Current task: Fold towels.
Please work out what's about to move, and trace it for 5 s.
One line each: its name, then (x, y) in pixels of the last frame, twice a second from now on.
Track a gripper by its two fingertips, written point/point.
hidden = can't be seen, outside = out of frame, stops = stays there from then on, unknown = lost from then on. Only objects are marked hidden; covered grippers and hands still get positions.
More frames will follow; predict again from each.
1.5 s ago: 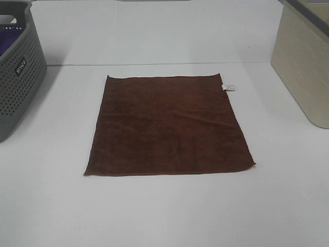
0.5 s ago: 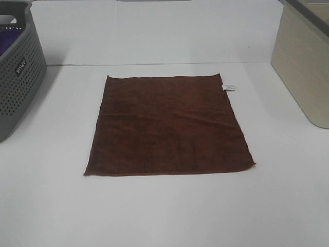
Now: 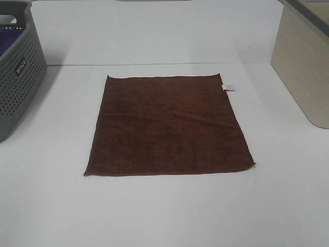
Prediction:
left gripper: outside outside outside outside outside outside outside outside (28, 132)/(2, 151) (57, 132)/(31, 151) (87, 129)/(62, 150)
right gripper: outside outside outside outside outside outside outside outside (290, 134)/(328, 150) (269, 140)/(308, 153) (249, 142)/(281, 156)

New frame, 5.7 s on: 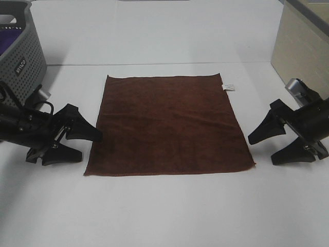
brown towel: (168, 127) (170, 126) (171, 125) (169, 142) (168, 136) (167, 124) (167, 118) (166, 114) (164, 115) (167, 115) (169, 115)
left gripper: (102, 138)/(82, 158) (130, 140)/(107, 157) (119, 154)/(116, 156) (105, 179)/(102, 183) (104, 153)/(101, 156) (106, 113)/(104, 115) (111, 100)/(108, 103) (115, 94)/(112, 97) (113, 97)/(110, 100) (115, 99)/(101, 104) (118, 96)/(94, 103)
right gripper: (250, 142)/(273, 162) (220, 145)/(244, 160) (232, 156)/(235, 159) (240, 183)/(243, 186) (239, 152)/(242, 155) (235, 106)/(238, 109) (229, 93)/(231, 96) (222, 90)/(224, 92) (218, 95)/(221, 97) (214, 93)/(229, 102) (215, 85)/(239, 100)

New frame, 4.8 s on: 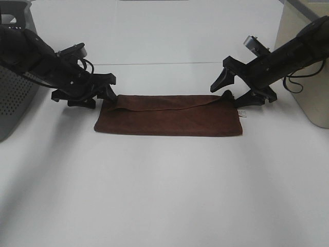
brown towel: (169, 115) (169, 115) (169, 115) (155, 115) (145, 111) (152, 107) (164, 110) stops
left gripper: (117, 100)/(95, 107) (119, 91)/(92, 100) (126, 100)/(98, 111) (108, 99)/(96, 105) (103, 85)/(100, 88) (138, 71)/(135, 73) (182, 77)/(171, 85) (178, 73)/(159, 86) (147, 72)/(127, 82) (129, 74)/(108, 82) (125, 80)/(103, 87)
right gripper: (212, 91)/(234, 105) (220, 79)/(245, 94) (229, 84)/(257, 97) (229, 84)/(257, 97) (229, 84)/(257, 97) (229, 84)/(257, 97) (228, 84)/(257, 97) (210, 78)/(237, 93) (171, 66)/(194, 84) (151, 66)/(171, 86) (153, 83)/(172, 99)

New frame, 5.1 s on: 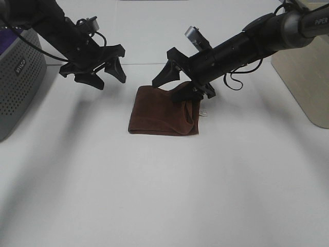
left gripper: (125, 81)/(103, 88) (125, 83)/(103, 90) (118, 75)/(95, 82) (98, 45)/(71, 49) outside outside outside outside outside outside outside
right gripper: (153, 85)/(172, 100) (180, 86)/(199, 99) (195, 92)/(217, 102) (212, 72)/(238, 82) (245, 55)/(274, 65) (312, 156)/(328, 167) outside outside outside outside outside

